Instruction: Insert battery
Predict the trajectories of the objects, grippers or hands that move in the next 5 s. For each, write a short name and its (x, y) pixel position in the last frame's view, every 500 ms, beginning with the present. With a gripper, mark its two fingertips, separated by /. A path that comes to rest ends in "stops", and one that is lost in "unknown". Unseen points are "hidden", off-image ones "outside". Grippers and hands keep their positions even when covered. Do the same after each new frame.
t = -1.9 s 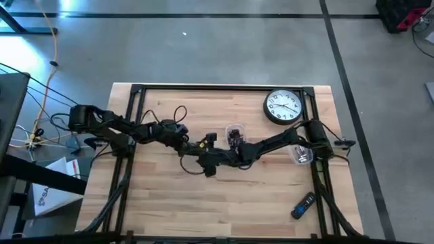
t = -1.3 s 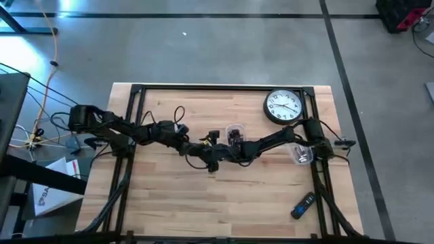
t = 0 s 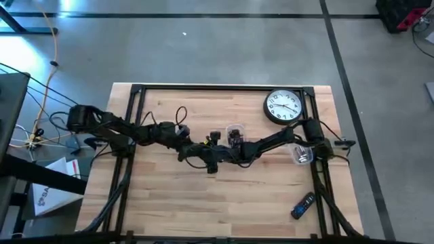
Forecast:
black computer mouse: (199, 150) (206, 152) (212, 153) (214, 150) stops
left gripper: (203, 144)/(198, 155) (193, 123)/(193, 134) (182, 111)/(186, 123) (180, 117)/(183, 129) (180, 119)/(183, 131) (183, 130)/(184, 143) (190, 149)/(189, 164) (202, 178)/(201, 195) (212, 200)/(211, 218) (209, 194)/(209, 211) (199, 186)/(201, 202)
right gripper: (202, 155)/(203, 144) (208, 157)/(210, 146) (213, 158)/(215, 147) (214, 155)/(217, 144) (216, 156)/(220, 142) (235, 171)/(236, 156) (261, 187)/(257, 172) (288, 199)/(280, 187) (309, 209)/(298, 199) (307, 208)/(297, 199) (296, 206)/(287, 197)

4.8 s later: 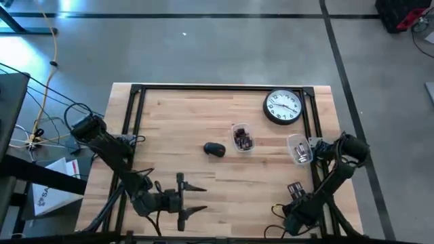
black remote control: (300, 203) hidden (239, 184) (236, 184) (232, 182) (231, 180) stops
left gripper: (207, 190)/(207, 207) (202, 181)/(202, 196) (215, 181)/(215, 196) (228, 181)/(229, 196) (232, 177)/(234, 193) (232, 175)/(234, 191) (231, 174)/(233, 189) stops
right gripper: (305, 207)/(296, 199) (281, 201)/(275, 190) (249, 193)/(249, 181) (232, 191)/(233, 179) (228, 189)/(230, 176) (226, 187)/(228, 174) (225, 186)/(227, 173) (224, 185)/(225, 171) stops

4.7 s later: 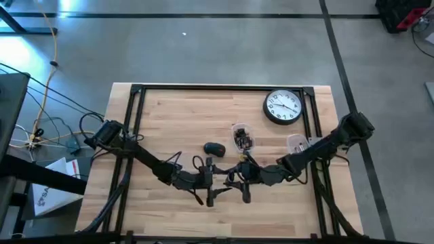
left gripper: (231, 172)/(233, 188) (230, 174)/(231, 186) (226, 174)/(227, 184) (228, 175)/(229, 183) (229, 175)/(230, 182) (227, 174)/(228, 185) (229, 169)/(231, 184) (228, 169)/(230, 183) (226, 170)/(227, 182) (222, 169)/(222, 180) (222, 169)/(223, 181)

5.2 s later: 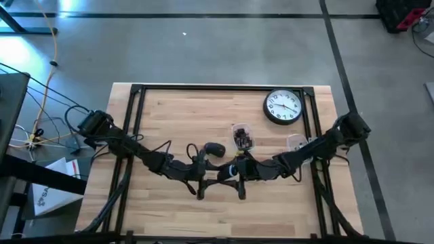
black remote control: (226, 173) (226, 173) (226, 173) (226, 173) (227, 172) (241, 169) (258, 166) (256, 164) (251, 165) (245, 167) (242, 166)
left gripper: (222, 169)/(223, 181) (222, 169)/(223, 181) (222, 169)/(223, 182) (222, 169)/(222, 181) (219, 169)/(219, 179) (216, 172)/(216, 176) (218, 174)/(218, 177) (226, 172)/(226, 178) (234, 165)/(235, 175) (243, 163)/(244, 174) (244, 162)/(245, 174)
right gripper: (218, 181)/(220, 168) (220, 181)/(221, 168) (221, 180)/(223, 168) (221, 180)/(222, 167) (221, 179)/(221, 166) (229, 178)/(231, 165) (254, 171)/(257, 159) (256, 171)/(259, 159) (253, 171)/(255, 160) (251, 173)/(252, 161) (249, 172)/(249, 161)

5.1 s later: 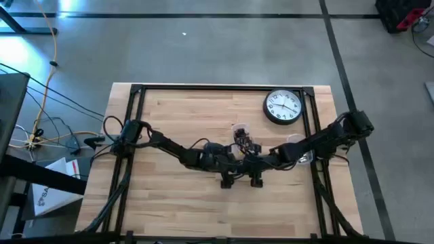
left gripper: (244, 162)/(245, 174) (243, 163)/(244, 173) (242, 163)/(243, 173) (241, 164)/(242, 173) (243, 165)/(243, 173) (242, 164)/(243, 172) (243, 164)/(243, 172) (242, 163)/(243, 171) (242, 163)/(242, 171) (240, 164)/(240, 172) (235, 166)/(235, 174)

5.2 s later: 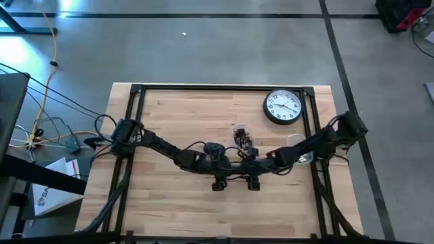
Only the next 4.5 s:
left gripper: (233, 167)/(233, 174) (231, 168)/(231, 175) (229, 168)/(229, 175) (227, 169)/(227, 176) stops

